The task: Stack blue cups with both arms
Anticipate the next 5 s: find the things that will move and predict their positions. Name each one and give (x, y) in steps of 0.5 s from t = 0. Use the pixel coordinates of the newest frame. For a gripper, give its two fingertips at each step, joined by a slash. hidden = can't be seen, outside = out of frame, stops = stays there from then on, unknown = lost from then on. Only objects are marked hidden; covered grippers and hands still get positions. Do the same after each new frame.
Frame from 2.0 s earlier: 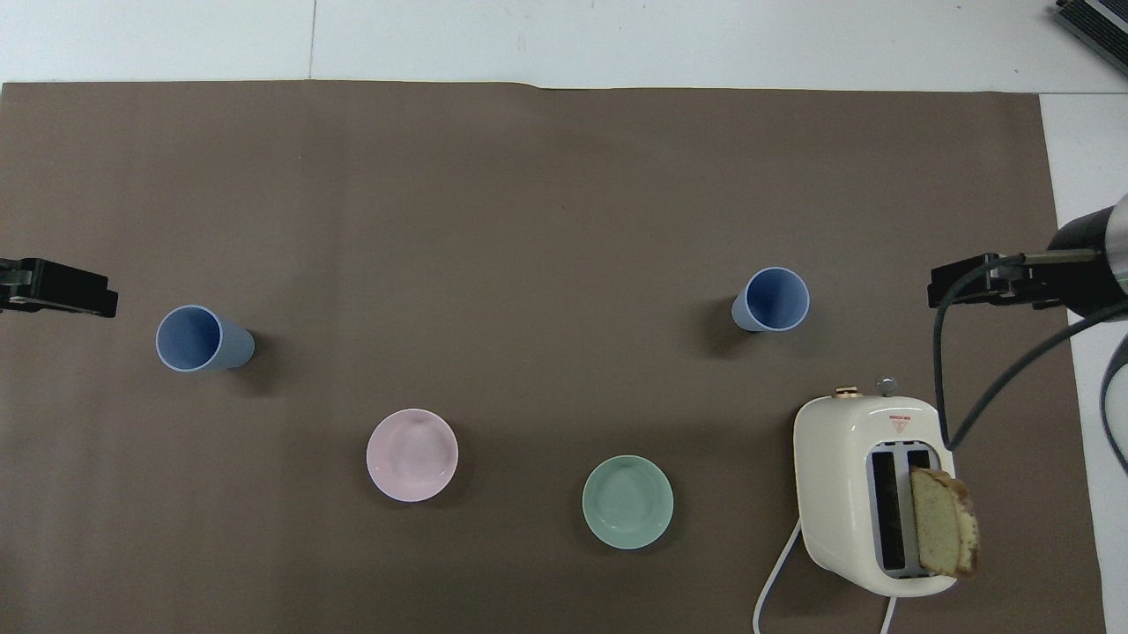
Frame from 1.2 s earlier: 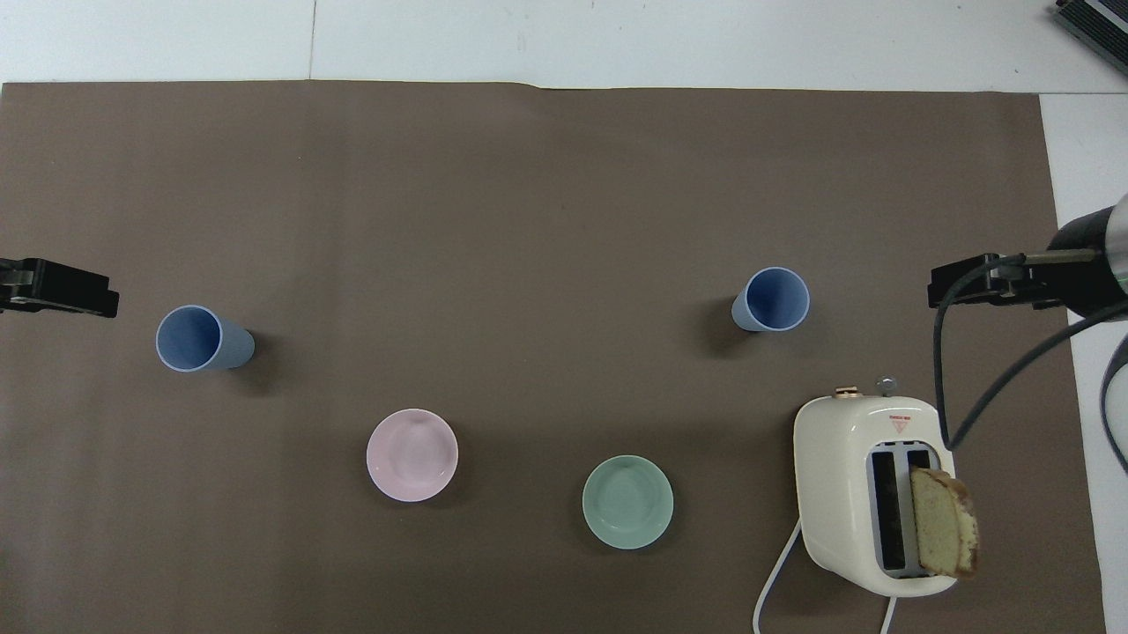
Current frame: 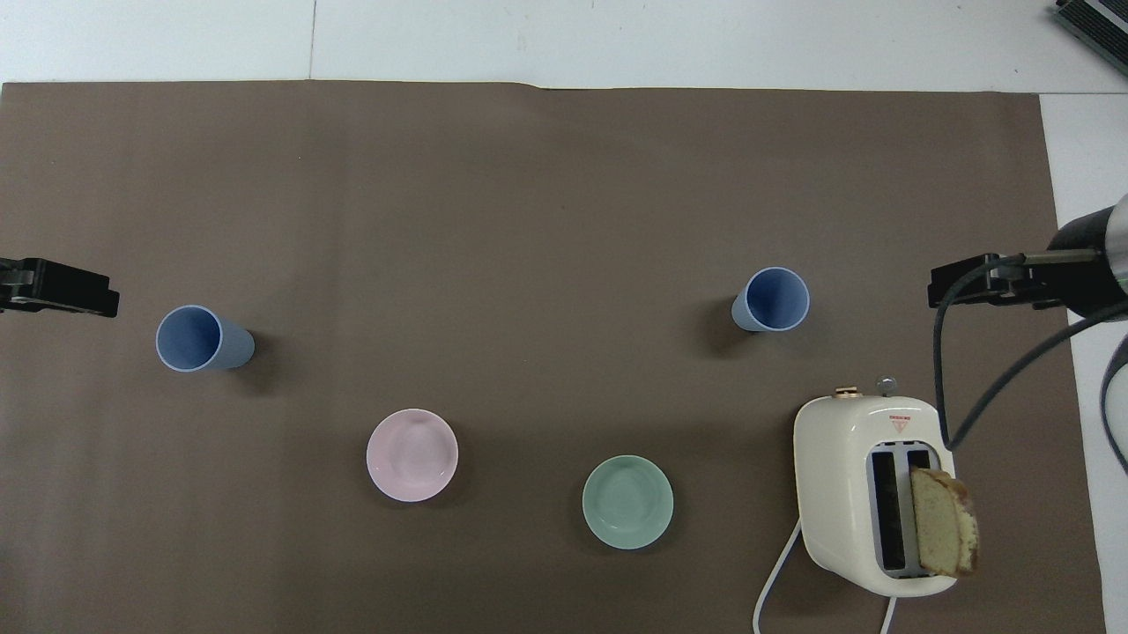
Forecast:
blue cup: (203, 340) (203, 340) (203, 340) (203, 340) (203, 340) (203, 340) (203, 340) (202, 336) (199, 318) (231, 281) (368, 288)
robot's left gripper: (105, 303)/outside (105, 303)/outside (105, 303)/outside (107, 305)/(0, 302) (122, 311)/(28, 315) (149, 319)/(70, 327) (184, 328)/(113, 336) (193, 337)/(136, 344) (169, 329)/(166, 329) (177, 284)/(174, 284) (335, 296)/(332, 298)

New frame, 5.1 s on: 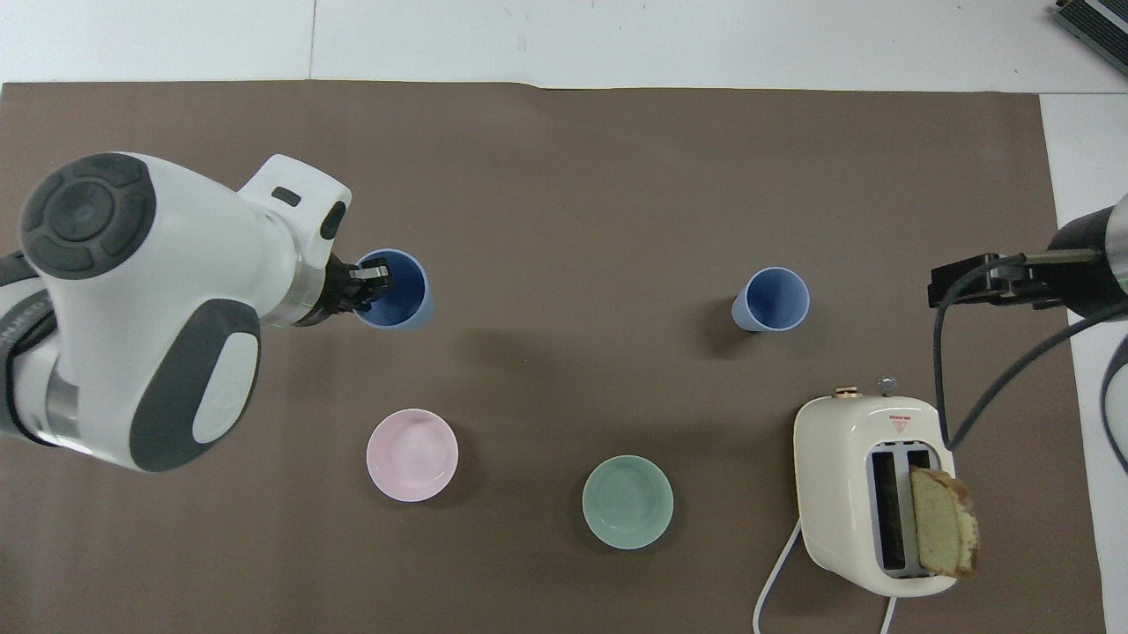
blue cup: (393, 291) (515, 296) (534, 305) stops
blue cup: (770, 299) (770, 299) (770, 299) (770, 299) (770, 299) (770, 299) (770, 299) (770, 299) (770, 298) (758, 288) (699, 275)
robot's left gripper: (358, 299)/(354, 300) (486, 304)/(483, 305) (505, 311)/(503, 312) (509, 313)/(504, 314) (511, 289)/(459, 304) (386, 268)/(307, 287) (247, 278)/(162, 280) (156, 297)/(56, 292) (110, 317)/outside stops
robot's right gripper: (1034, 296)/(935, 296) (1034, 296)/(935, 296) (1034, 296)/(935, 296) (1034, 296)/(936, 296) (1032, 296)/(933, 296) (944, 282)/(861, 280) (872, 268)/(804, 265) (840, 284)/(777, 281) (827, 290)/(780, 288) (794, 286)/(790, 286) (737, 273)/(734, 272)

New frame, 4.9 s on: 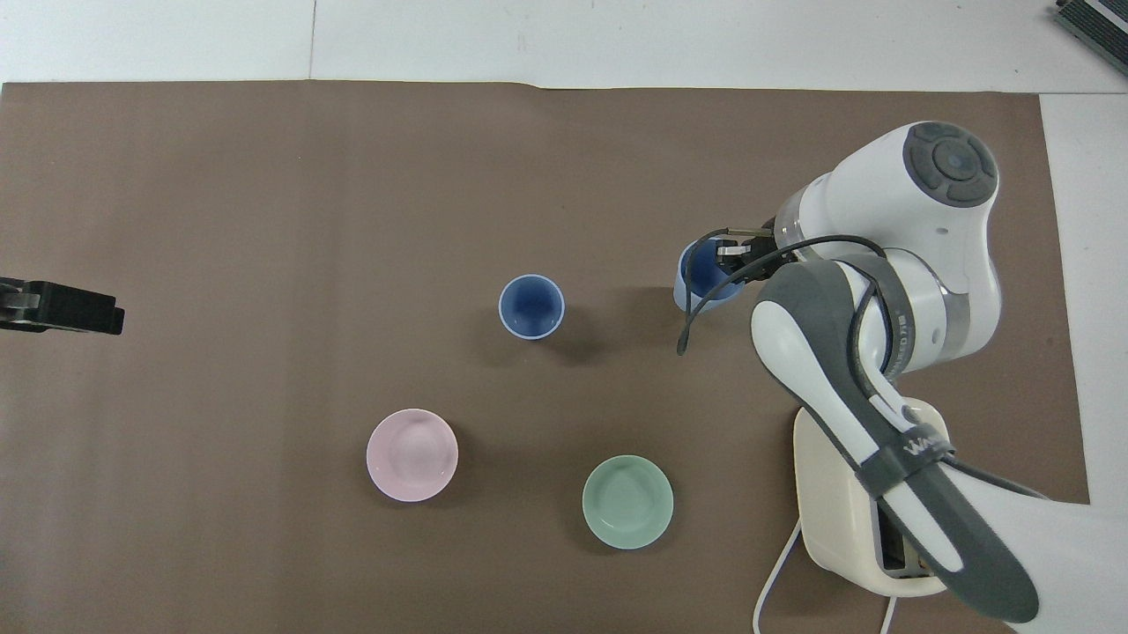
blue cup: (710, 276) (614, 263) (536, 272) (527, 273) (527, 280) (531, 286) (533, 291) (532, 295) (527, 303) stops
robot's right gripper: (741, 276)/(738, 276) (656, 268)/(652, 268) (566, 281)/(562, 281) (565, 281)/(561, 280) (565, 285)/(561, 284) (569, 290)/(566, 289) (575, 295)/(572, 294) (569, 294)/(565, 293) (592, 297)/(542, 288) (638, 277)/(566, 262) (811, 247)/(727, 233)

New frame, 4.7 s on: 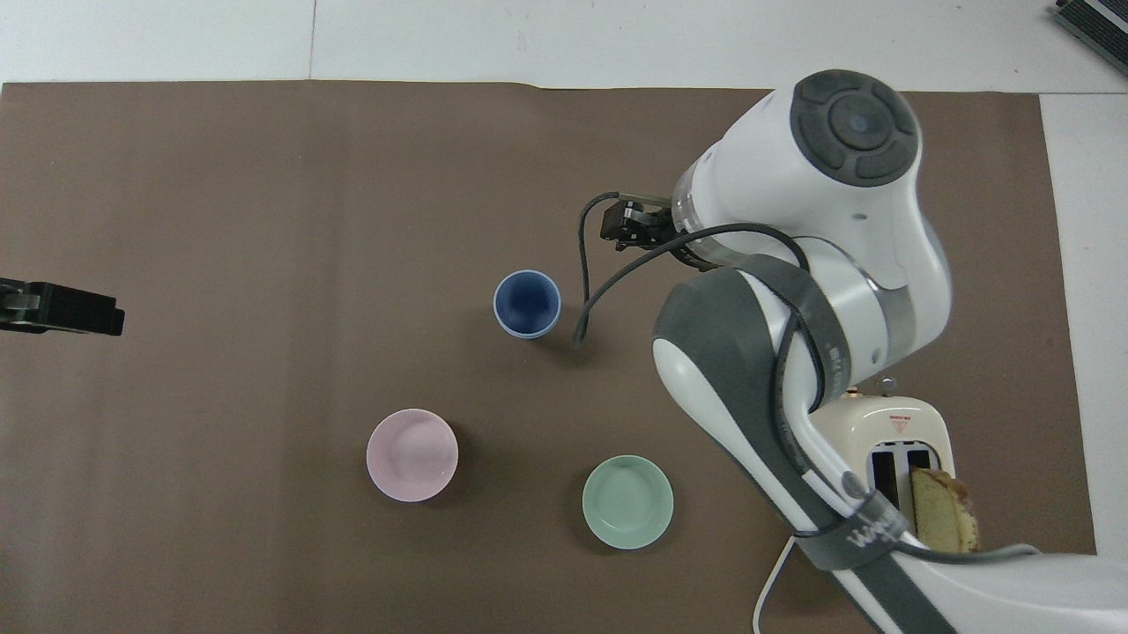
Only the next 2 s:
robot's right gripper: (694, 263)/(619, 245) (913, 244)/(820, 235) (1037, 252)/(939, 255) (1058, 253)/(958, 258) (1057, 254)/(957, 258)

